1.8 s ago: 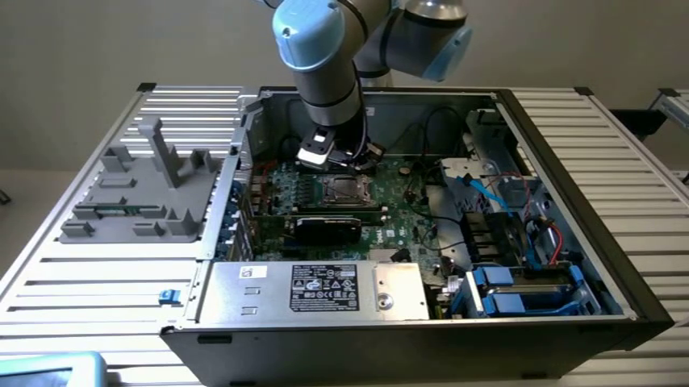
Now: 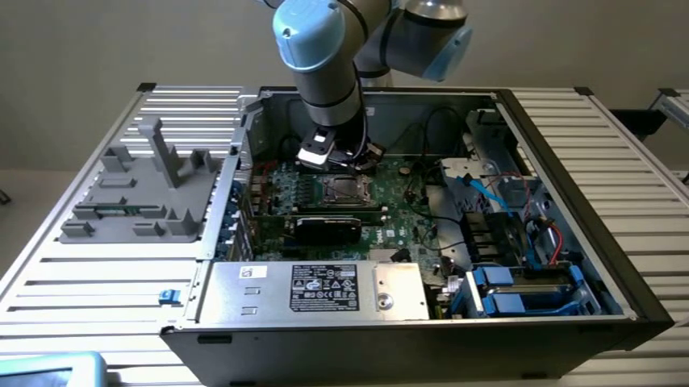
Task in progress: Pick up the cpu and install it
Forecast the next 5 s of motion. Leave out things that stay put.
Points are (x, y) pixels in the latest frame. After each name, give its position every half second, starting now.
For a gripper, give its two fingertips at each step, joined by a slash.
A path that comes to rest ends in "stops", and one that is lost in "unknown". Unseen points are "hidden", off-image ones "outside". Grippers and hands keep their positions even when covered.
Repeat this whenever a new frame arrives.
gripper: (355, 172)/(355, 172) (355, 172)/(356, 172) (355, 172)/(356, 172) (355, 172)/(356, 172) (355, 172)/(356, 172) (355, 172)/(355, 172) (355, 172)/(355, 172) (355, 170)/(356, 170) (356, 163)/(356, 164) (355, 158)/(356, 158) (352, 157)/(352, 157)

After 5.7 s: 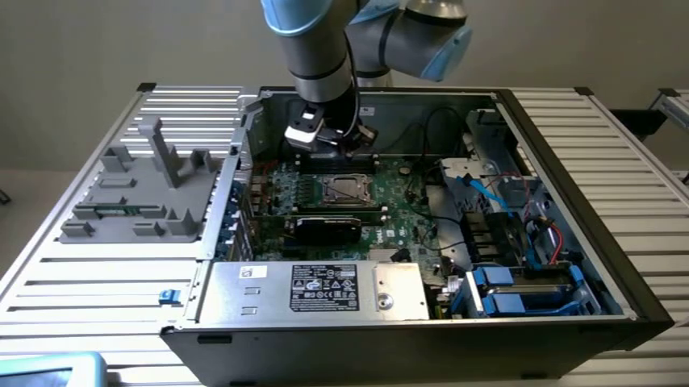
gripper: (346, 160)/(347, 160) (343, 161)/(343, 161) (340, 159)/(340, 159) (340, 153)/(340, 153) (338, 149)/(339, 149) stops

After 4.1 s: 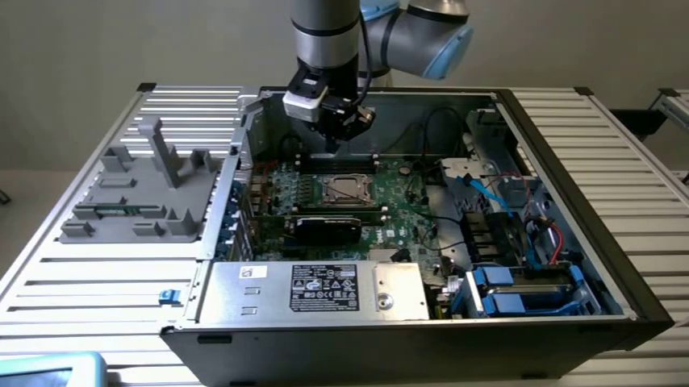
gripper: (333, 150)/(333, 150) (333, 150)/(333, 150) (333, 150)/(333, 150) (331, 150)/(331, 150) (329, 152)/(330, 152) (328, 156)/(328, 156) (326, 159)/(327, 159) (325, 161)/(326, 161) (325, 166)/(325, 166) (327, 169)/(328, 169) (331, 171)/(331, 171)

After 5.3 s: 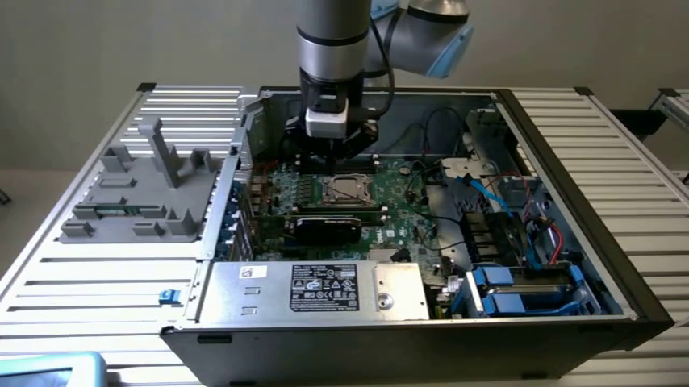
gripper: (331, 172)/(331, 172) (330, 174)/(330, 174) (330, 175)/(330, 175) (330, 176)/(330, 176) (330, 177)/(330, 177) (330, 177)/(330, 177) (330, 177)/(330, 177) (329, 180)/(330, 180) (328, 182)/(328, 183) stops

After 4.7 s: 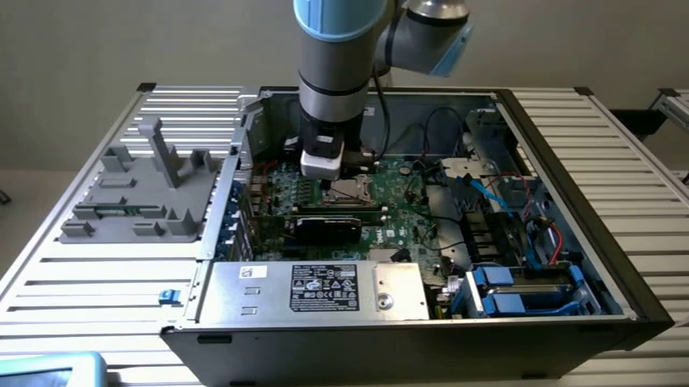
gripper: (327, 186)/(327, 186) (326, 188)/(327, 188) (325, 191)/(326, 191) (324, 194)/(324, 194) (321, 196)/(321, 196) stops

